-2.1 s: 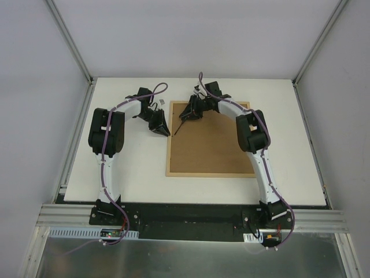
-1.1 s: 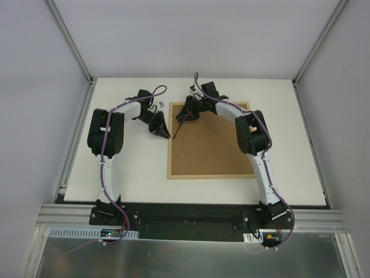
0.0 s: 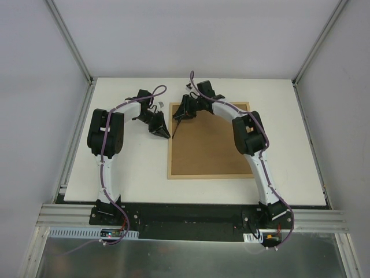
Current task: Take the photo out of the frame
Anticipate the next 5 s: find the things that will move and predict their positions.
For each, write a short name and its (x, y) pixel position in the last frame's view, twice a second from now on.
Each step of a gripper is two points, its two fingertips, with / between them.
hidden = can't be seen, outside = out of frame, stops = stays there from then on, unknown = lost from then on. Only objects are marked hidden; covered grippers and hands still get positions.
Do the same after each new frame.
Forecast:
thin black screwdriver: (179, 124) (181, 122) (179, 125) (181, 123) (183, 120) (186, 115) (188, 114) (188, 115) (188, 119) (190, 128) (190, 129)
robot's left gripper: (169, 137)/(170, 136) (169, 137)/(170, 136) (169, 138)/(170, 137) (169, 138)/(171, 138) (172, 122)/(177, 120) (181, 122)/(184, 119) (178, 115)/(181, 112) (190, 120)/(192, 118) (189, 125)/(189, 125) (190, 135)/(190, 135) (171, 126)/(177, 124)
robot's right gripper: (174, 118)/(176, 119) (177, 116)/(179, 117) (173, 120)/(175, 121) (173, 124)/(175, 125) (177, 110)/(178, 112) (179, 107)/(179, 109) (182, 104)/(182, 106) (182, 105)/(182, 107) (184, 114)/(187, 117) (188, 125)/(190, 127) (193, 125)/(195, 127)

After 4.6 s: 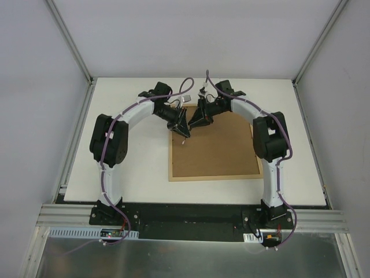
wooden picture frame with brown backing: (212, 140) (212, 140) (212, 140) (212, 140) (212, 140) (212, 141) (211, 141) (212, 143) (212, 143) (217, 145) (223, 147)
thin black screwdriver: (191, 129) (189, 128) (187, 127) (183, 126) (183, 127) (182, 127) (180, 128) (178, 128) (198, 108) (193, 105) (194, 111)
robot's left gripper: (189, 135)/(191, 135) (164, 126)/(170, 124) (164, 138)/(168, 136) (167, 138)/(170, 136) (170, 139)/(172, 138) (170, 139)/(171, 139) (169, 140)/(170, 140) (169, 142)/(170, 141) (167, 123)/(170, 122) (174, 126)/(175, 125) (179, 129)/(180, 128)
robot's right gripper: (189, 125)/(190, 127) (192, 122)/(195, 124) (182, 124)/(185, 126) (182, 121)/(184, 123) (180, 123)/(183, 125) (179, 124)/(181, 126) (176, 125)/(178, 127) (174, 126)/(177, 127) (198, 101)/(201, 103) (192, 100)/(195, 103) (194, 107)/(196, 110)

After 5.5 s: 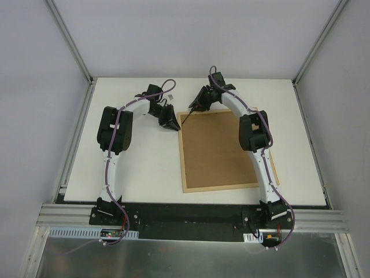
thin black screwdriver: (191, 112) (190, 113) (191, 113) (190, 114) (192, 114) (191, 115) (190, 116) (187, 118) (182, 119) (197, 123) (217, 126)
robot's left gripper: (179, 130)/(180, 129) (179, 130)/(180, 129) (179, 130)/(180, 129) (179, 131)/(180, 130) (178, 131)/(180, 130) (178, 131)/(180, 130) (178, 132)/(179, 131) (177, 134)/(178, 133) (174, 135)/(176, 135) (174, 129)/(178, 128) (174, 130)/(179, 129)
robot's right gripper: (190, 108)/(193, 110) (189, 108)/(192, 111) (190, 109)/(193, 111) (189, 110)/(192, 112) (190, 110)/(193, 112) (191, 110)/(193, 112) (188, 111)/(191, 113) (186, 114)/(189, 116) (179, 116)/(182, 117) (210, 108)/(213, 110) (218, 121)/(222, 122)

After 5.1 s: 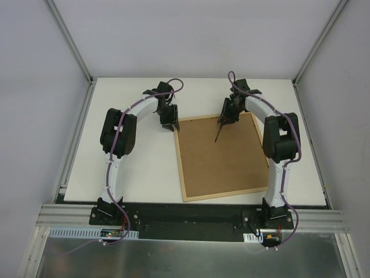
thin black screwdriver: (221, 127) (222, 128) (223, 128) (224, 129) (224, 130) (228, 128) (233, 126) (234, 130) (234, 134) stops
robot's left gripper: (174, 130)/(179, 129) (175, 130)/(178, 130) (175, 132)/(179, 131) (175, 132)/(179, 132) (176, 131)/(178, 131) (180, 116)/(186, 115) (177, 143)/(186, 142) (180, 148)/(188, 147) (180, 150)/(186, 150) stops
robot's right gripper: (219, 122)/(222, 124) (221, 122)/(224, 123) (222, 124)/(225, 125) (222, 124)/(225, 125) (223, 125)/(226, 126) (226, 111)/(230, 113) (231, 120)/(235, 121) (232, 129)/(235, 130) stops

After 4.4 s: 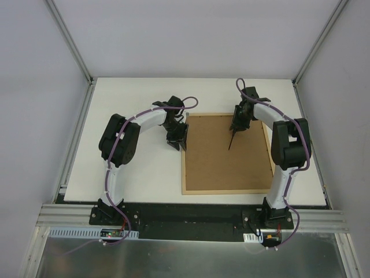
wooden picture frame with brown backing: (226, 152) (226, 151) (227, 150) (227, 145) stops
thin black screwdriver: (234, 134) (233, 134) (232, 134) (232, 126) (231, 133) (230, 139) (230, 140) (229, 140) (229, 139) (230, 137) (244, 140)
robot's left gripper: (180, 149)/(186, 150) (181, 150)/(186, 150) (182, 146)/(184, 146) (179, 131)/(187, 131) (179, 159)/(187, 161) (178, 161)/(185, 163) (179, 160)/(184, 161) (180, 160)/(182, 161) (179, 159)/(180, 159) (175, 149)/(182, 149) (178, 111)/(187, 116)
robot's right gripper: (231, 129)/(234, 130) (230, 129)/(234, 130) (230, 129)/(234, 130) (230, 115)/(233, 116) (230, 133)/(233, 134) (226, 133)/(229, 133) (226, 134)/(229, 134) (225, 134)/(228, 134) (222, 134)/(226, 135) (223, 133)/(226, 134) (242, 123)/(246, 123)

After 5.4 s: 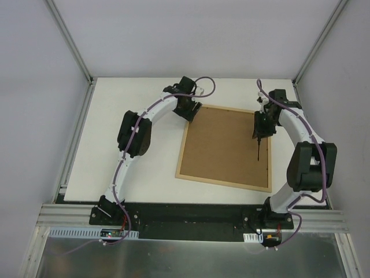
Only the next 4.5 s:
wooden picture frame with brown backing: (227, 144) (227, 144) (227, 145) (226, 146) (224, 147) (224, 147) (219, 145) (208, 132) (211, 132) (217, 134)
thin black screwdriver: (259, 144) (263, 146) (262, 133) (260, 128) (268, 143) (282, 171) (282, 174) (274, 150) (258, 130) (241, 119)
robot's left gripper: (181, 115)/(190, 121) (179, 121)/(189, 127) (176, 135)/(185, 142) (178, 144)/(186, 152) (179, 110)/(187, 118) (180, 119)/(186, 125) (171, 124)/(172, 125) (153, 137)/(155, 137) (167, 157)/(171, 157) (172, 130)/(184, 130)
robot's right gripper: (254, 137)/(258, 138) (260, 146)/(264, 146) (261, 130)/(264, 131) (248, 122)/(252, 121) (263, 140)/(267, 139) (273, 170)/(276, 168) (275, 176)/(278, 174) (266, 144)/(270, 143) (251, 120)/(254, 121) (238, 111)/(240, 113)

